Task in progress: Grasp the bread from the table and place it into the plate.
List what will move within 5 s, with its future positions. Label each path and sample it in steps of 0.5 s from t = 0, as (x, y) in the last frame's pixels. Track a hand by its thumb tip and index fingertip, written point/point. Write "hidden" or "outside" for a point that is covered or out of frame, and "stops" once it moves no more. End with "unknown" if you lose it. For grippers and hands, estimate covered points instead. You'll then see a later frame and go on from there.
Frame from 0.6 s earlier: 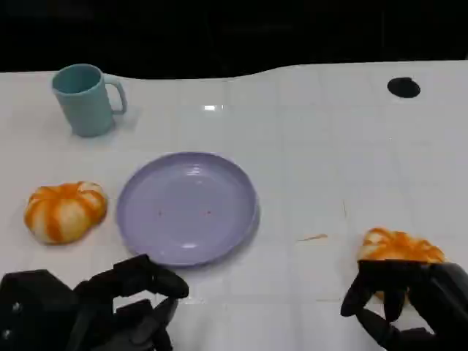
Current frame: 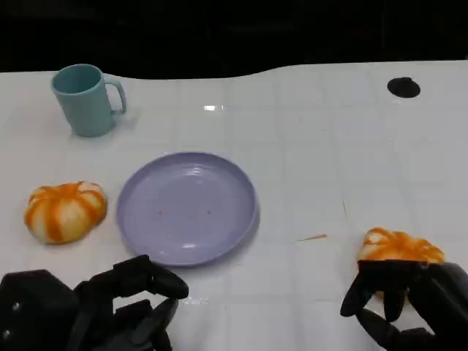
orange striped bread roll: (401, 265) (401, 265) (401, 265) (401, 265) (401, 265) (401, 265) (399, 263) (394, 254) (394, 244) (384, 231) (348, 214)
left robot hand: (175, 299)/(186, 293) (174, 299)/(185, 294) (174, 300)/(184, 294) (174, 300)/(184, 294) (177, 300)/(187, 294) (179, 301)/(189, 295) (180, 301)/(190, 295) (182, 301)/(193, 295) (184, 300)/(194, 294) (184, 298)/(195, 292) (186, 299)/(198, 293)
right robot hand: (358, 312)/(344, 313) (362, 311)/(343, 300) (366, 310)/(341, 287) (374, 311)/(344, 269) (390, 315)/(353, 244) (402, 313)/(362, 233) (402, 298)/(364, 234) (384, 280)/(357, 229) (373, 272)/(356, 232) (362, 258)/(351, 222) (326, 246)/(319, 210)

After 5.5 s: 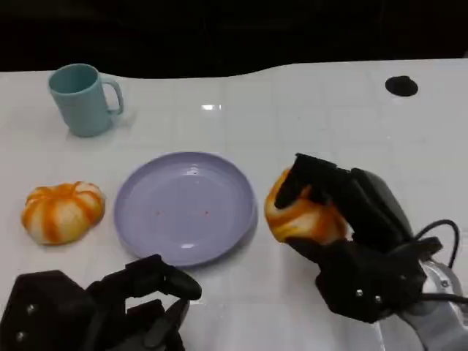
orange striped bread roll: (306, 206) (256, 202) (231, 206) (207, 210) (197, 211) stops
right robot hand: (287, 240)/(279, 205) (240, 233)/(227, 199) (219, 228)/(205, 183) (199, 224)/(182, 167) (196, 223)/(177, 158) (213, 231)/(191, 166) (241, 249)/(218, 195) (288, 262)/(270, 253) (333, 285)/(318, 286) (359, 300)/(345, 301) (366, 305)/(352, 305)

